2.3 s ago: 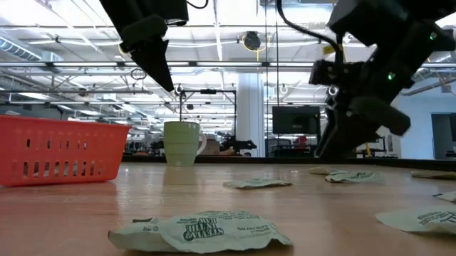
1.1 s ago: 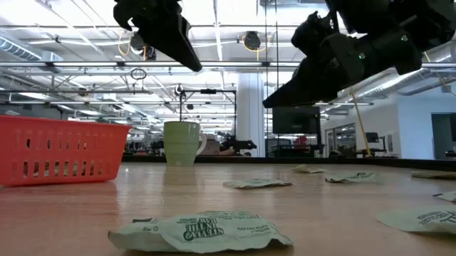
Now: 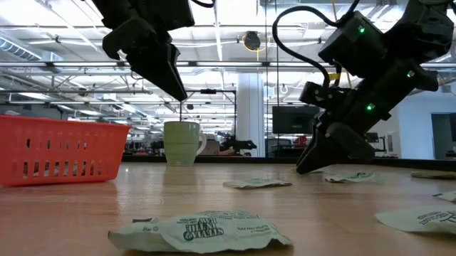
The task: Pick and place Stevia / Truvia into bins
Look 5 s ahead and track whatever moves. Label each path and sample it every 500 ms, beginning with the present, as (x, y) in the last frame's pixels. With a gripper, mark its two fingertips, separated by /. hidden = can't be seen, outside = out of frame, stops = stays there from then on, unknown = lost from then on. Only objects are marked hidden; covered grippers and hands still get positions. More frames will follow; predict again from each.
pale green sweetener packet: (308, 169) (279, 153) (257, 111) (245, 87) (244, 79) (240, 65) (223, 76) hidden hidden hidden hidden
robot's left gripper: (187, 98)/(185, 99) (194, 94)/(193, 95) (214, 76)/(213, 76) (233, 85)/(232, 85) (236, 79)/(236, 79) (243, 70)/(244, 70) (227, 78)/(227, 78) (93, 95)/(93, 95) (88, 129)/(86, 129) (165, 81)/(164, 79) (179, 83)/(179, 81)
robot's right gripper: (301, 173)/(301, 169) (277, 141)/(277, 141) (254, 81)/(254, 81) (249, 68)/(249, 68) (248, 64)/(248, 64) (246, 52)/(246, 52) (247, 70)/(247, 73) (252, 87)/(251, 91) (267, 107)/(262, 108) (373, 134)/(365, 136) outside

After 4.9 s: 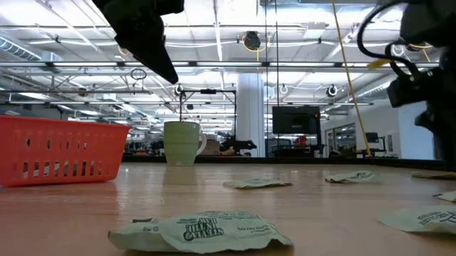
pale green sweetener packet: (436, 175) (433, 174) (414, 172) (374, 162) (342, 143) (311, 124) (295, 116) (288, 108) (279, 114) (157, 83) (87, 140)
robot's left gripper: (178, 82)/(178, 80) (181, 87)/(182, 86) (192, 84)/(194, 83) (194, 83)/(195, 83) (248, 71)/(247, 68) (286, 99)/(288, 95) (288, 100)/(291, 95) (288, 100)/(290, 97) (280, 106)/(280, 106) (163, 81)/(163, 81) (96, 129)/(95, 129)
robot's right gripper: outside outside (432, 173)/(432, 173) (387, 149)/(387, 149) (343, 124)/(343, 124) (321, 108)/(321, 108) (304, 99)/(304, 99) (297, 92)/(297, 92) (295, 89)/(294, 90) (302, 100)/(299, 103) (309, 107)/(305, 111)

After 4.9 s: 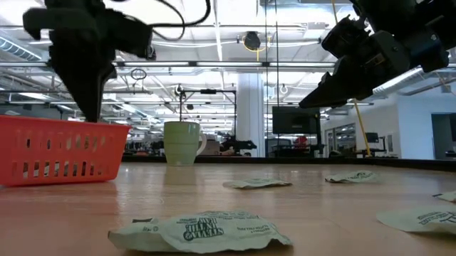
pale green sweetener packet: (353, 177) (353, 177) (354, 177) (352, 173) (341, 144) (294, 99) (280, 72) (281, 78) (281, 75) (281, 73) (280, 71)
robot's left gripper: (97, 123)/(96, 122) (137, 102)/(135, 100) (177, 70)/(176, 69) (187, 73)/(187, 71) (191, 74)/(190, 73) (225, 59)/(227, 56) (270, 64)/(274, 59) (273, 68)/(277, 62) stops
robot's right gripper: (304, 102)/(301, 106) (329, 137)/(321, 143) (365, 170)/(356, 173) (351, 177)/(351, 177) (337, 140)/(337, 140) (294, 95)/(294, 95) (286, 69)/(286, 69) (287, 70)/(287, 70) (285, 63)/(285, 63) stops

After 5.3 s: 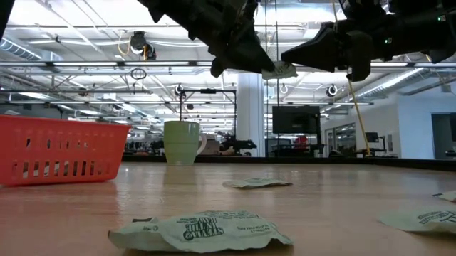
pale green sweetener packet: (279, 70) (185, 81) (92, 93) (77, 139) (85, 144) hidden hidden hidden hidden hidden hidden
robot's left gripper: (270, 71)/(272, 68) (257, 77)/(257, 77) (84, 66)/(84, 66) (82, 133)/(82, 133) (90, 134)/(88, 133) (157, 70)/(157, 60) (204, 68)/(207, 63) (208, 71)/(211, 68) (209, 71)/(211, 68) (216, 65)/(219, 61) (218, 63)/(220, 60)
robot's right gripper: (282, 58)/(282, 58) (283, 65)/(283, 64) (289, 86)/(287, 83) (287, 81)/(285, 77) (284, 66)/(282, 63) (292, 60)/(285, 61) (306, 71)/(297, 69) outside outside outside outside

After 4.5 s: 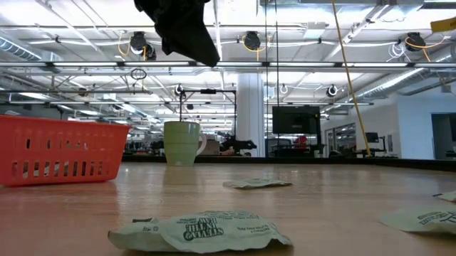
pale green sweetener packet: hidden hidden (288, 86) (169, 68) hidden hidden hidden hidden hidden hidden hidden
pale green sweetener packet: (257, 183) (257, 183) (257, 183) (257, 183) (257, 183) (257, 183) (257, 183) (257, 183) (253, 179) (220, 177) (212, 176)
robot's left gripper: (216, 65)/(219, 61) (218, 63)/(220, 60) (204, 64)/(206, 61) (166, 37)/(170, 37) (163, 51)/(168, 51) (164, 52)/(168, 52) (165, 54)/(169, 53) (167, 56)/(172, 55) (168, 57)/(172, 56) (170, 54)/(173, 54) (154, 45)/(158, 45)
robot's right gripper: outside outside (286, 84)/(285, 84) (176, 52)/(176, 52) (110, 97)/(110, 97) (126, 93)/(125, 91) (267, 112)/(255, 114) (278, 176)/(251, 171) (266, 198)/(255, 195) (178, 100)/(177, 101) (174, 155)/(173, 152)

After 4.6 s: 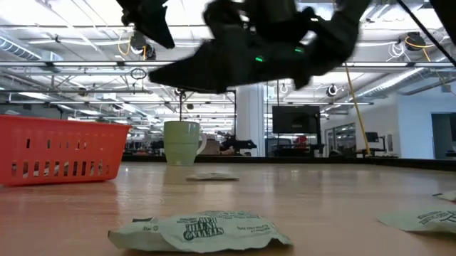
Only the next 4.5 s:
pale green sweetener packet: (212, 176) (212, 176) (212, 176) (203, 160) (178, 118) hidden hidden hidden hidden hidden
robot's left gripper: (171, 49)/(174, 49) (152, 47)/(155, 47) (152, 50)/(156, 50) (153, 51)/(157, 50) (153, 51)/(157, 50) (152, 49)/(157, 49) (152, 49)/(157, 49) (152, 52)/(157, 50) (161, 71)/(162, 67) (189, 35)/(168, 12)
robot's right gripper: (151, 76)/(152, 78) (184, 145)/(182, 143) (232, 147)/(226, 146) (212, 195)/(211, 186) (203, 173)/(203, 173) (123, 81)/(124, 81) (104, 85)/(108, 87) (118, 57)/(121, 61) (252, 27)/(246, 34) (327, 6)/(316, 14)

